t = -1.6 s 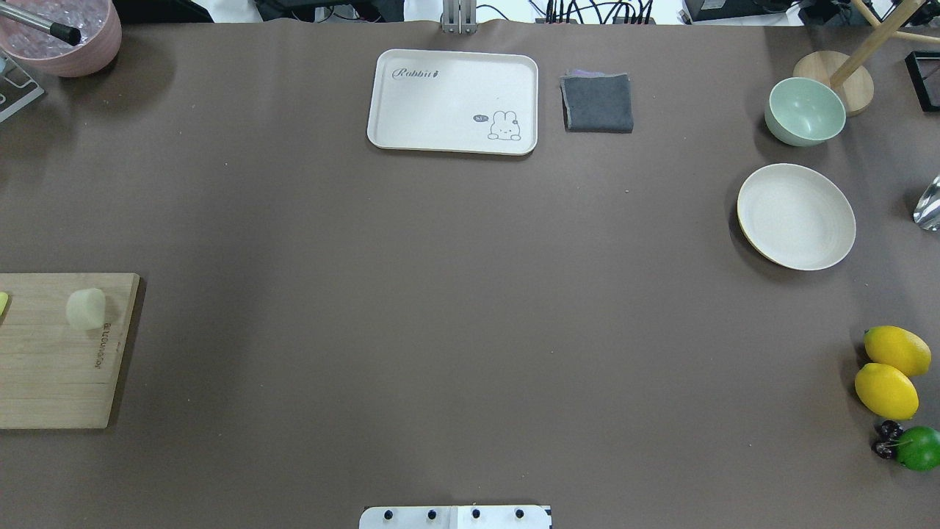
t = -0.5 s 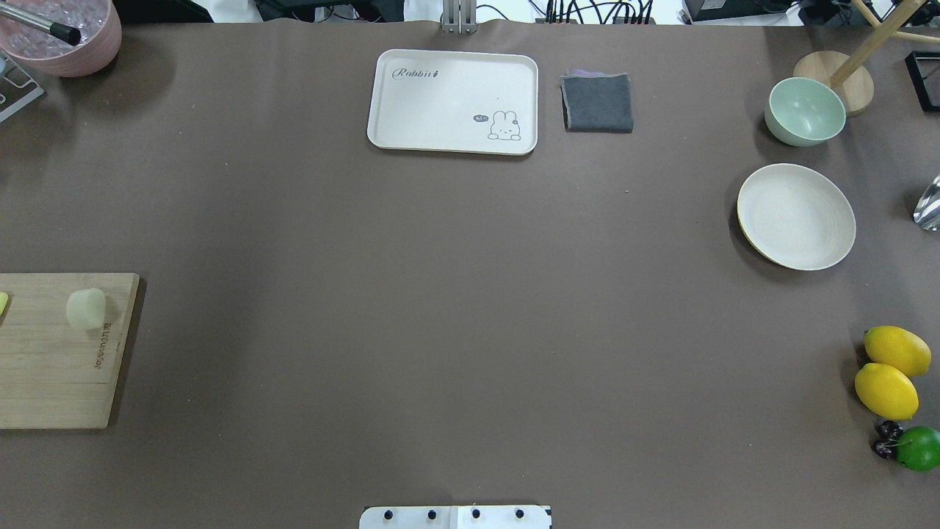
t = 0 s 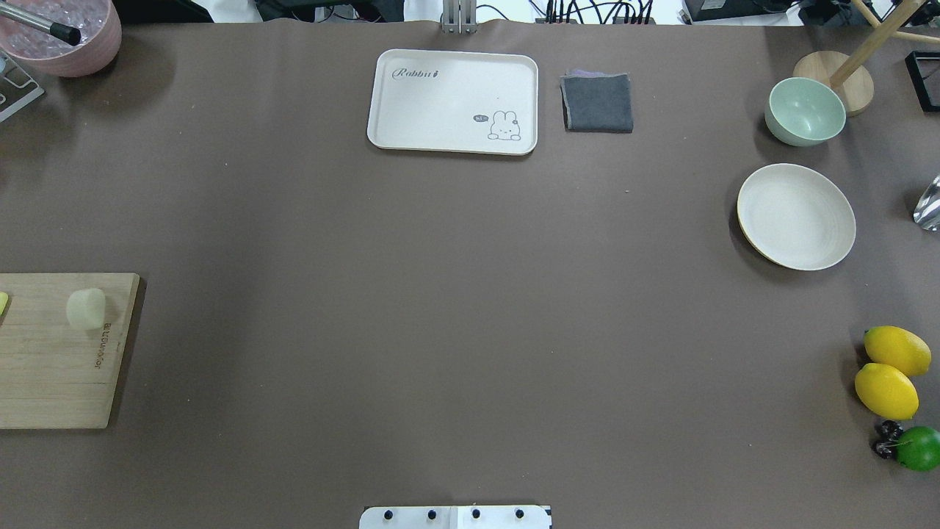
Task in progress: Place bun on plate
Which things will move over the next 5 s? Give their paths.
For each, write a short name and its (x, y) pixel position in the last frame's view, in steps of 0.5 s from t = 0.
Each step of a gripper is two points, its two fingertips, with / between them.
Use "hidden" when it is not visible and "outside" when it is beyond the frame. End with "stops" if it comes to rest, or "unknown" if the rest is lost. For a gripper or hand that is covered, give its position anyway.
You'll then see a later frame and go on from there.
round white plate: (796, 216) (796, 216) (796, 216) (796, 216) (796, 216) (796, 216) (796, 216) (796, 216) (794, 219) (790, 227) (763, 199)
robot's right gripper: outside outside outside outside (921, 189)/outside (850, 206)/(899, 209) (828, 222)/(876, 225) (822, 234)/(867, 235) (839, 236)/(850, 236) (837, 222)/(840, 223) (826, 196)/(828, 196)

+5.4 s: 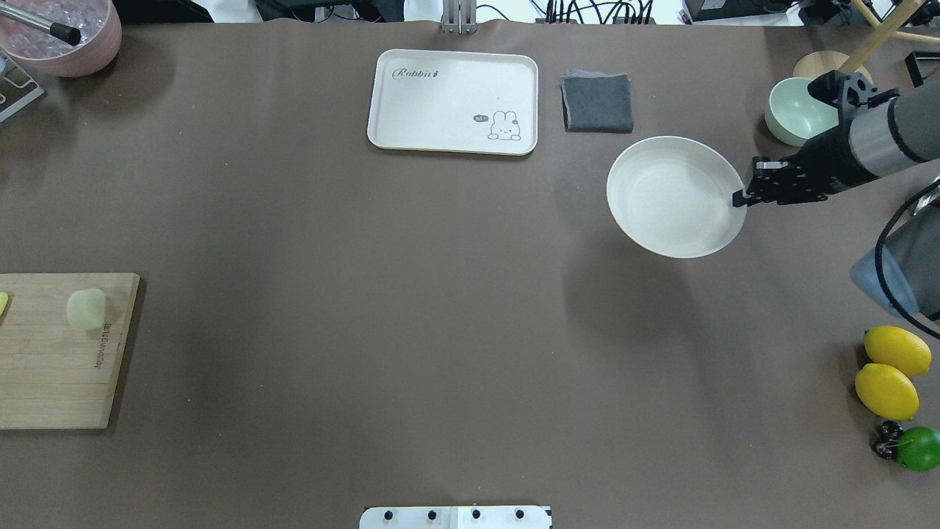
round white plate: (677, 197) (619, 209) (506, 240) (468, 260) (462, 262) (459, 266) stops
small pale bun: (87, 309) (87, 309) (87, 309) (87, 309) (87, 309) (87, 309) (87, 309) (87, 309) (87, 309) (86, 301) (94, 278)
robot's left gripper: outside outside/(32, 163) (7, 194)/(68, 194) (19, 214)/(79, 214) (41, 247)/(100, 246) (27, 279)/(85, 280) (37, 293)/(95, 293) (50, 302)/(104, 303) (76, 306)/(97, 307) (82, 301)/(88, 301) (85, 272)/(92, 272)
robot's right gripper: (733, 202)/(735, 203) (632, 226)/(634, 227) (557, 247)/(559, 248) (524, 267)/(526, 268) (517, 268)/(520, 269) (516, 271)/(518, 271) (503, 272)/(524, 277) (489, 261)/(540, 275) (502, 239)/(554, 255) (531, 210)/(585, 231) (595, 185)/(653, 204)

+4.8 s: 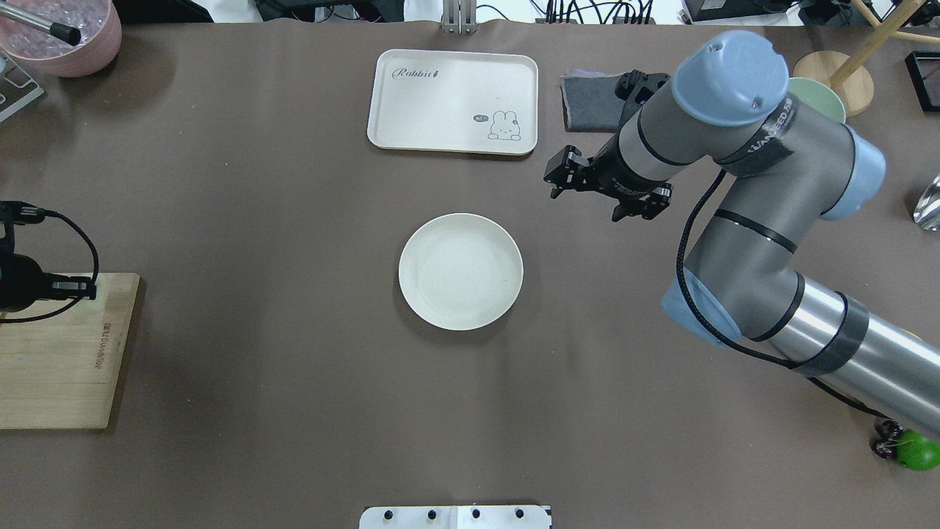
small pale bun: (84, 294) (105, 261) (209, 245) (321, 231) (407, 248) hidden hidden hidden (452, 292) stops
robot's left gripper: (81, 288)/(87, 288) (111, 244)/(121, 244) (190, 195)/(206, 194) (310, 226)/(326, 223) (393, 247)/(408, 245) (436, 267)/(452, 265) (441, 290)/(461, 288) (436, 296)/(472, 292) (397, 241)/(454, 241) (240, 144)/(302, 153) (51, 83)/(121, 101)
robot's right gripper: (561, 191)/(618, 212) (633, 187)/(692, 203) (737, 184)/(799, 194) (900, 200)/outside outside outside outside outside outside outside outside

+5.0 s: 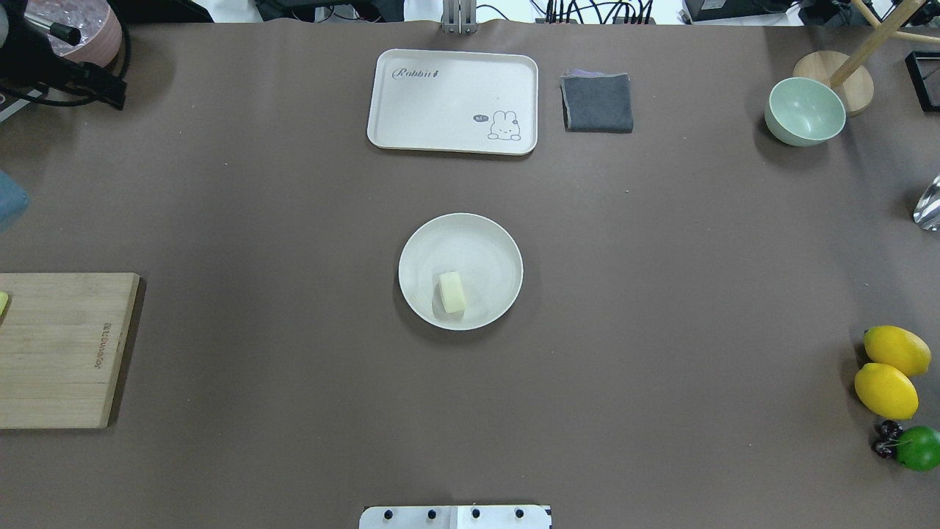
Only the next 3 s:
robot's left gripper: (41, 84)/(112, 101) outside outside outside stops

